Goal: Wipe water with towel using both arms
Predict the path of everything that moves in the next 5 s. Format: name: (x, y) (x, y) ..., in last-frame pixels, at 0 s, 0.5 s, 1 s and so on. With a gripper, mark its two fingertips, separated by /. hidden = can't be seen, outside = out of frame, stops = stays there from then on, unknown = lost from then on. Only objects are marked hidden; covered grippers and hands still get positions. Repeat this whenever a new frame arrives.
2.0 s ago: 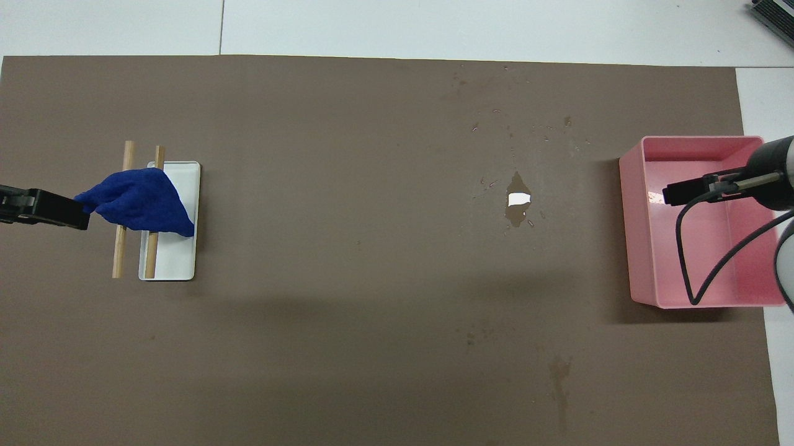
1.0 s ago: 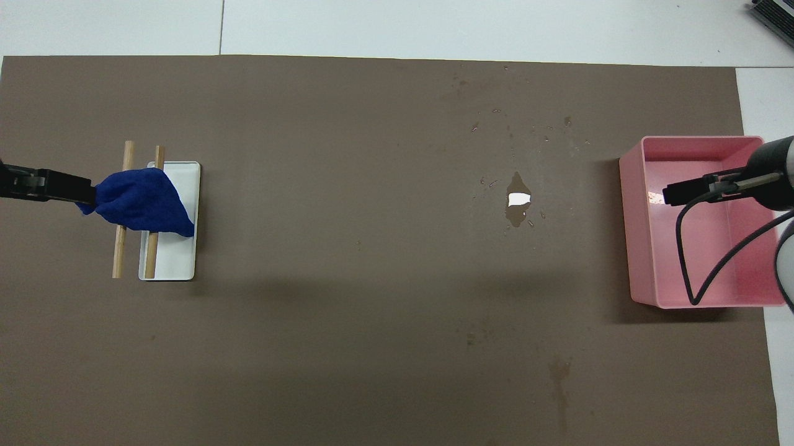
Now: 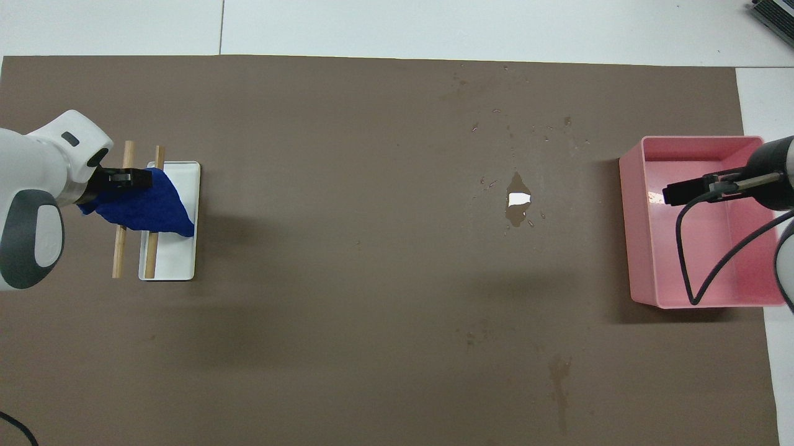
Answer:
blue towel: (138, 201) (140, 202) (140, 200) (205, 192) (292, 182) (367, 176) (403, 194) (437, 205) (436, 201) (441, 199) (458, 220)
robot's left gripper: (140, 180)/(86, 182) (143, 192)/(100, 196) (119, 191)/(104, 193) (164, 168)/(157, 176) (276, 178)/(273, 190) (352, 162)/(356, 173) (389, 179)/(392, 191) (433, 196)/(436, 209) (432, 190)/(435, 203) (439, 194)/(442, 207) (411, 167)/(419, 220)
robot's right gripper: (731, 185)/(669, 196) (731, 185)/(669, 196) (731, 185)/(669, 196) (727, 192)/(666, 203) (703, 191)/(643, 208) (633, 217)/(579, 200) (515, 226)/(489, 171) (445, 224)/(438, 158) (438, 216)/(431, 181) (446, 210)/(441, 192) (463, 224)/(454, 210)

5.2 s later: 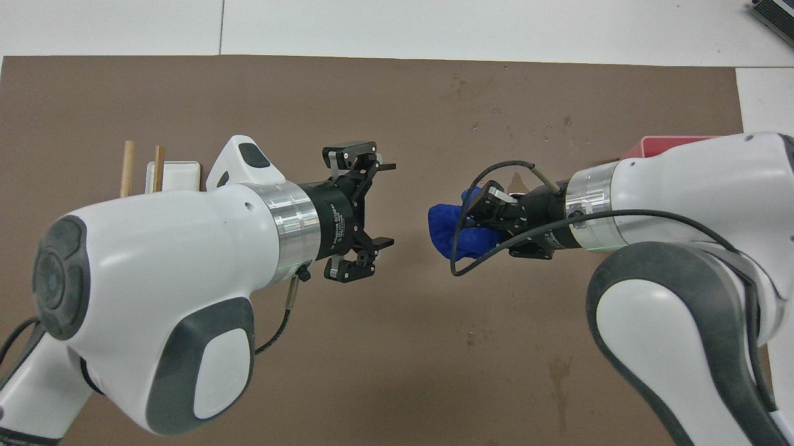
blue towel: (464, 228) (497, 232) (501, 233) (499, 232) (500, 223) (495, 196) (499, 170) (507, 165) (506, 177) (491, 191) (492, 194)
robot's left gripper: (388, 166)/(388, 233) (275, 162)/(237, 207) (155, 190)/(89, 193) (98, 205)/(29, 196) (97, 204)/(29, 196) (97, 212)/(28, 203) (92, 215)/(23, 208) (91, 217)/(23, 210) (101, 222)/(31, 212) (84, 224)/(14, 217) (85, 224)/(15, 218)
robot's right gripper: (474, 235)/(463, 225) (518, 239)/(504, 242) (508, 241)/(497, 246) (510, 240)/(498, 245) (517, 231)/(506, 236) (514, 197)/(503, 201) (522, 166)/(512, 172) (534, 161)/(525, 168) (529, 184)/(521, 188) (503, 212)/(496, 215) (496, 218)/(489, 220)

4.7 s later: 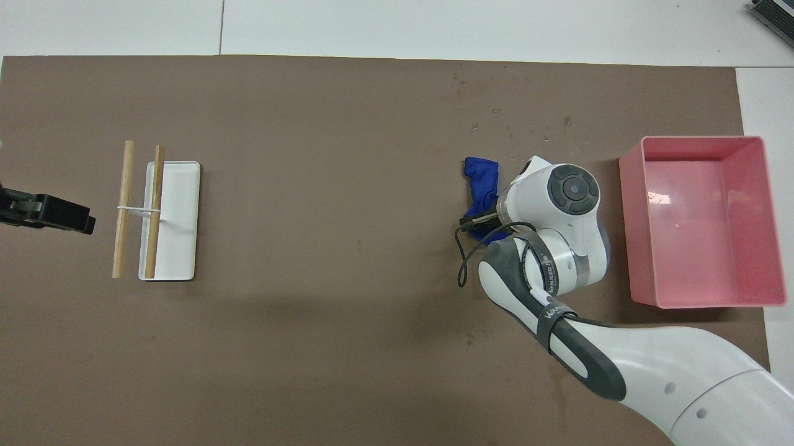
blue towel: (485, 197) (498, 191) (527, 179) (568, 160) (647, 164) (710, 171) (700, 192) (685, 206) stops
robot's right gripper: (492, 219)/(484, 221) (514, 211)/(507, 214) (554, 184)/(547, 189) (581, 156)/(574, 161) (679, 157)/(670, 165) (733, 169)/(726, 177) (735, 187)/(727, 196) (751, 159)/(715, 199) (707, 166)/(653, 200) (666, 194)/(605, 211) (658, 197)/(596, 216)

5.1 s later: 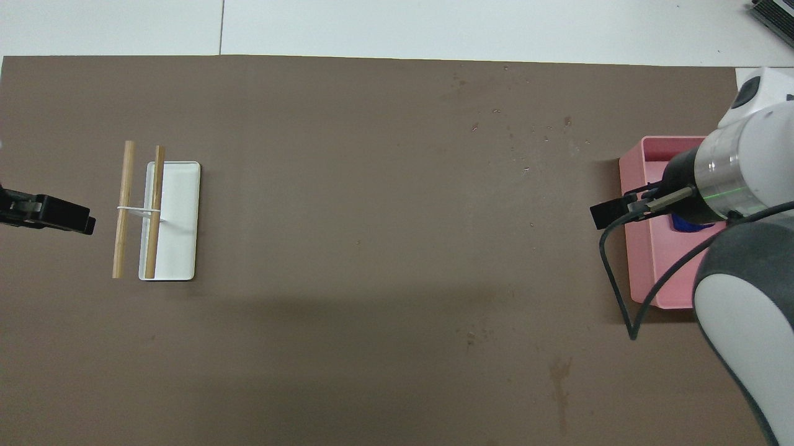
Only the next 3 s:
robot's right gripper: (661, 197)/(598, 216) (663, 215)/(601, 234) (667, 214)/(606, 232) (680, 200)/(617, 219) stops

